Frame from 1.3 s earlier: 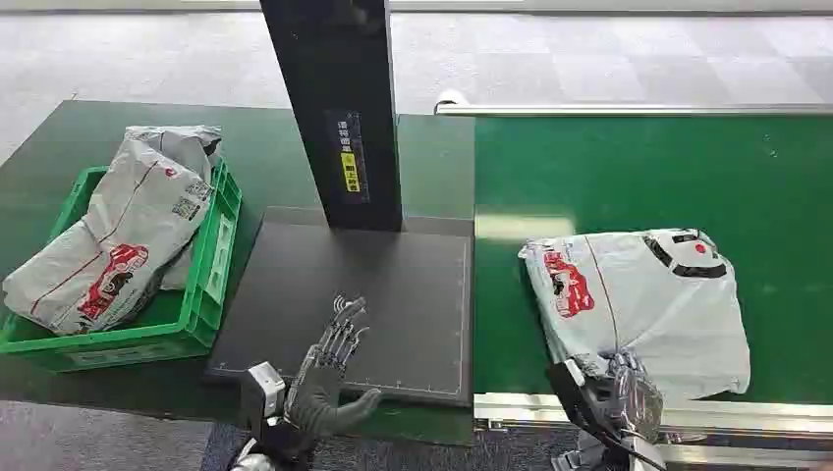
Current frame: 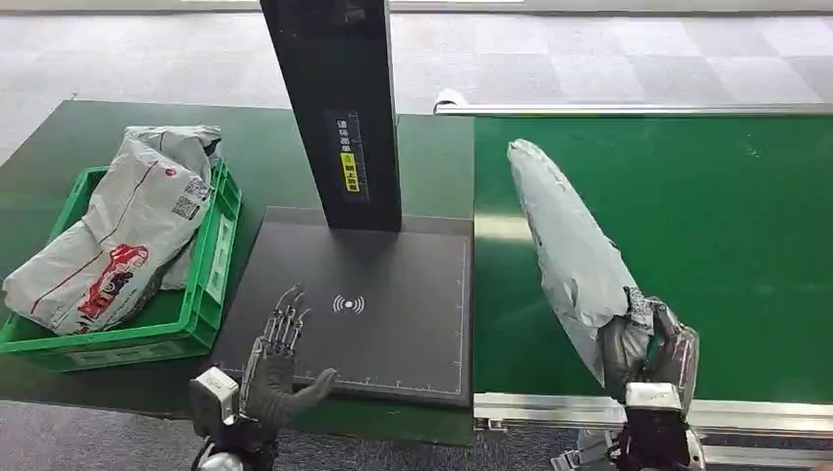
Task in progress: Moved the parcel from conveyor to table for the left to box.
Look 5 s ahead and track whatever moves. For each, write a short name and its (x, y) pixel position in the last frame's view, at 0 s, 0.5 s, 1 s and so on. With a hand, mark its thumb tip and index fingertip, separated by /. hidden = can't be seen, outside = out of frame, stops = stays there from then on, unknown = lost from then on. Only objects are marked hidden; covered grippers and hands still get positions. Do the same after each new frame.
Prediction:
white plastic parcel with red print: (579, 261) (495, 275) (411, 288) (350, 300) (378, 311) (386, 324) (401, 338) (405, 342) (409, 345) (413, 349) (394, 356)
left robot hand: (332, 373)/(298, 288) (306, 359)/(265, 284) (281, 346)/(231, 280) (259, 337)/(204, 275) (253, 350)/(204, 269) (255, 366)/(212, 279) (280, 411)/(256, 315) (285, 403)/(272, 330) (291, 395)/(288, 345) (297, 386)/(303, 360) (277, 366)/(289, 340)
right robot hand: (612, 325)/(636, 299) (539, 334)/(562, 283) (466, 343)/(488, 267) (424, 347)/(445, 252) (498, 333)/(520, 246) (537, 330)/(573, 253) (608, 342)/(660, 276) (613, 336)/(667, 271) (618, 330)/(674, 265) (623, 324)/(681, 260) (615, 324)/(671, 262)

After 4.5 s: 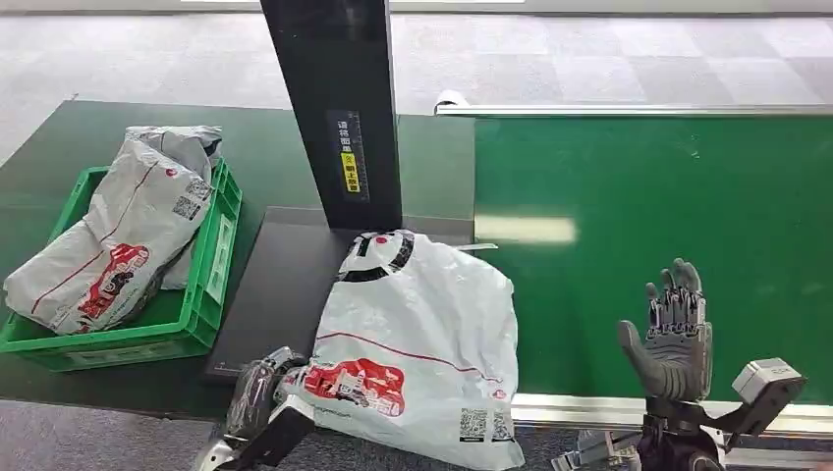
white plastic parcel with red print: (413, 349) (394, 356) (369, 352) (201, 240) (89, 170) (99, 189) (102, 194) (85, 211) (109, 242) stops
left robot hand: (297, 386)/(303, 360) (277, 366)/(289, 340) (244, 328)/(264, 302) outside outside outside outside outside outside (204, 289)/(197, 199) (363, 379)/(346, 294)
right robot hand: (623, 324)/(681, 260) (615, 324)/(671, 262) (606, 324)/(660, 264) (602, 317)/(655, 260) (602, 308)/(655, 253) (596, 299)/(649, 245) (588, 307)/(640, 252) (605, 320)/(665, 265) (612, 327)/(673, 273) (614, 328)/(673, 275) (554, 353)/(603, 284)

